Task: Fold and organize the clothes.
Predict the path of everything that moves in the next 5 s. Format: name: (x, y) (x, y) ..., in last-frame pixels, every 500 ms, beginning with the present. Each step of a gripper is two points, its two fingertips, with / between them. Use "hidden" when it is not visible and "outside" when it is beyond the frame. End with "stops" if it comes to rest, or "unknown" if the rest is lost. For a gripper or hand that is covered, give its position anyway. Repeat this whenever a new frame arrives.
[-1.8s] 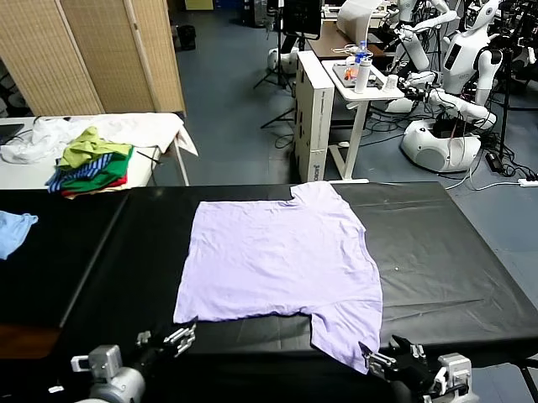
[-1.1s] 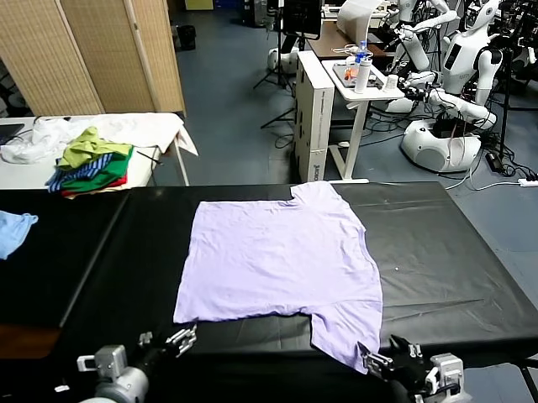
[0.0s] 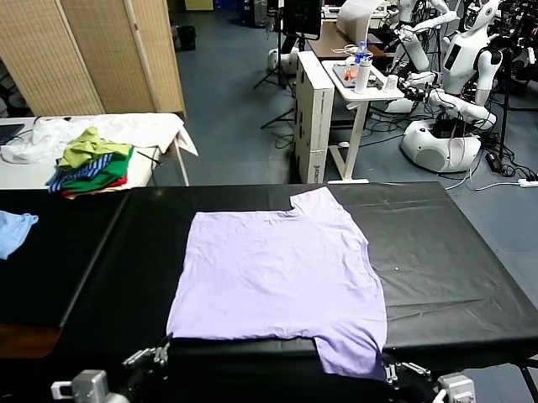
lavender t-shirt: (284, 281) (280, 266) (278, 254) (278, 250) (278, 250) (277, 250) (278, 250) (276, 262) (271, 283) (268, 287) (268, 287)
robot's left gripper: (172, 328)/(175, 328) (172, 289)/(175, 288) (177, 267)/(179, 267) (179, 261)/(182, 261) (175, 264)/(191, 264) (168, 285)/(200, 283) (172, 288)/(198, 287) (178, 294)/(181, 294) (163, 330)/(167, 330) (132, 339)/(171, 338) (146, 277)/(180, 274)
robot's right gripper: (375, 332)/(372, 333) (369, 281)/(365, 282) (354, 258)/(351, 259) (353, 250)/(350, 250) (366, 255)/(344, 260) (387, 275)/(355, 282) (373, 285)/(368, 287) (377, 299)/(374, 300) (378, 322)/(374, 323) (397, 265)/(362, 273) (368, 228)/(338, 234)

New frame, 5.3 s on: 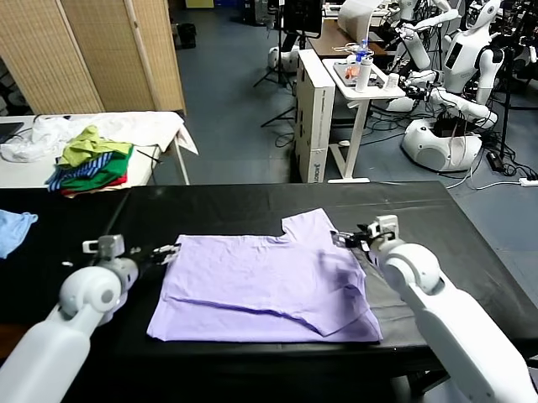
lavender t-shirt: (268, 287) (268, 287) (268, 287) (268, 287) (268, 287) (267, 287) (267, 290) (266, 298) (266, 304) stops
robot's left gripper: (149, 254)/(180, 252) (158, 235)/(186, 233) (164, 233)/(191, 230) (168, 239)/(193, 236) (180, 239)/(186, 239) (177, 234)/(180, 234) (175, 246)/(178, 246) (169, 259)/(171, 259) (168, 272)/(171, 272) (167, 290)/(170, 290) (161, 295)/(172, 295)
robot's right gripper: (356, 221)/(328, 226) (347, 217)/(321, 221) (347, 222)/(321, 225) (342, 224)/(320, 227) (331, 226)/(327, 227) (334, 222)/(332, 223) (350, 227)/(348, 228) (360, 254)/(357, 255) (356, 279)/(353, 280) (356, 288)/(353, 289) (358, 280)/(347, 284)

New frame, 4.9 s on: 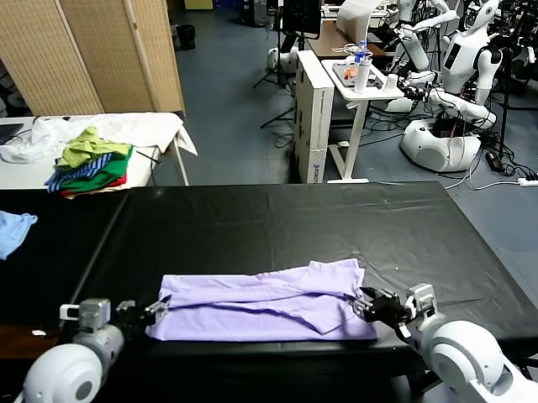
lavender t-shirt: (266, 306) (266, 306) (265, 306) (264, 306) (263, 302) (262, 300) (262, 301) (262, 301) (264, 301) (238, 299) (195, 298)
robot's left gripper: (165, 295)/(170, 295) (140, 287)/(174, 287) (148, 275)/(180, 273) (150, 279)/(182, 276) (168, 280)/(171, 279) (165, 274)/(169, 274) (144, 283)/(176, 280) (150, 296)/(182, 291) (157, 298)/(180, 294) (166, 295)/(171, 295) (106, 284)/(111, 285)
robot's right gripper: (354, 286)/(349, 288) (376, 260)/(346, 266) (368, 256)/(339, 259) (364, 260)/(335, 262) (352, 257)/(349, 257) (355, 258)/(348, 259) (386, 254)/(355, 255) (395, 255)/(364, 255) (395, 255)/(364, 255) (394, 254)/(363, 254) (387, 257)/(356, 258)

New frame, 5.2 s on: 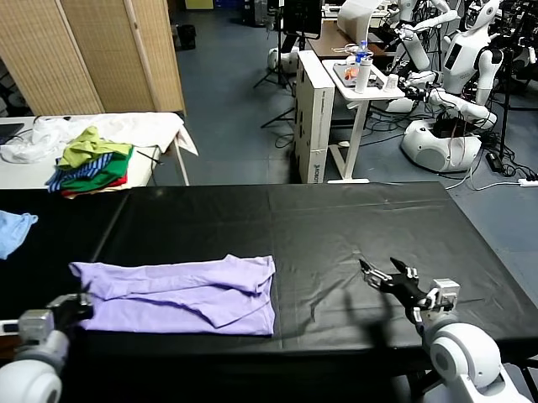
lavender t-shirt: (177, 297) (192, 297) (207, 297) (222, 296) stops
robot's left gripper: (77, 280)/(82, 280) (155, 282)/(160, 281) (220, 278)/(224, 277) (235, 277)/(239, 276) (246, 276)/(249, 275) (247, 283)/(271, 279) (200, 269)/(231, 264) (180, 281)/(213, 277) (172, 286)/(205, 281) (160, 278)/(192, 273) (159, 287)/(189, 279)
robot's right gripper: (391, 256)/(359, 257) (399, 269)/(366, 270) (396, 275)/(364, 276) (396, 275)/(363, 276) (395, 277)/(362, 278) (374, 272)/(342, 277) (306, 269)/(276, 281) (280, 265)/(251, 278) (269, 275)/(266, 276) (307, 262)/(281, 270) (333, 251)/(303, 258)

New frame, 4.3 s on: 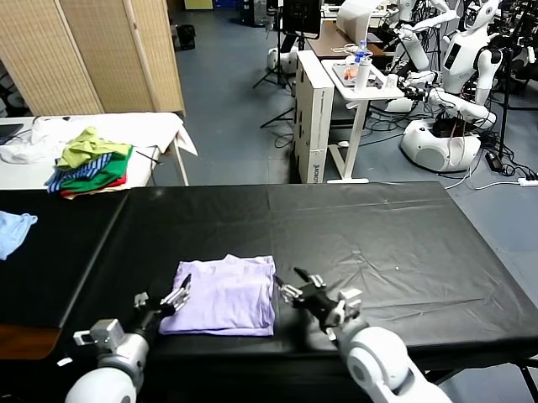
lavender t-shirt: (221, 297) (221, 297) (221, 297) (212, 297) (145, 294) (107, 290) (162, 294) (198, 299) (198, 299) (208, 296) (266, 281)
robot's left gripper: (168, 282)/(200, 278) (153, 283)/(185, 277) (163, 291)/(191, 281) (176, 285)/(180, 283) (130, 274)/(134, 274) (56, 255)/(62, 256) (174, 279)/(178, 278) (237, 280)/(248, 277) (192, 256)/(227, 252) (171, 263)/(208, 258) (170, 269)/(206, 263)
robot's right gripper: (284, 268)/(273, 272) (328, 252)/(298, 260) (336, 250)/(305, 258) (338, 251)/(307, 258) (338, 256)/(308, 262) (332, 261)/(302, 267) (345, 261)/(314, 266) (331, 265)/(301, 271) (278, 282)/(249, 287) (244, 293)/(233, 295) (293, 273)/(291, 274)

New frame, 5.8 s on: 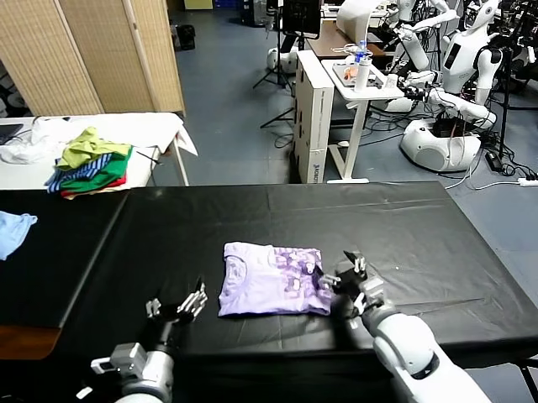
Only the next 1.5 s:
robot's left gripper: (171, 277)/(206, 270) (165, 280)/(201, 274) (150, 297)/(190, 292) (144, 326)/(185, 322)
robot's right gripper: (344, 245)/(314, 257) (348, 237)/(317, 247) (387, 250)/(352, 260) (399, 277)/(362, 287)

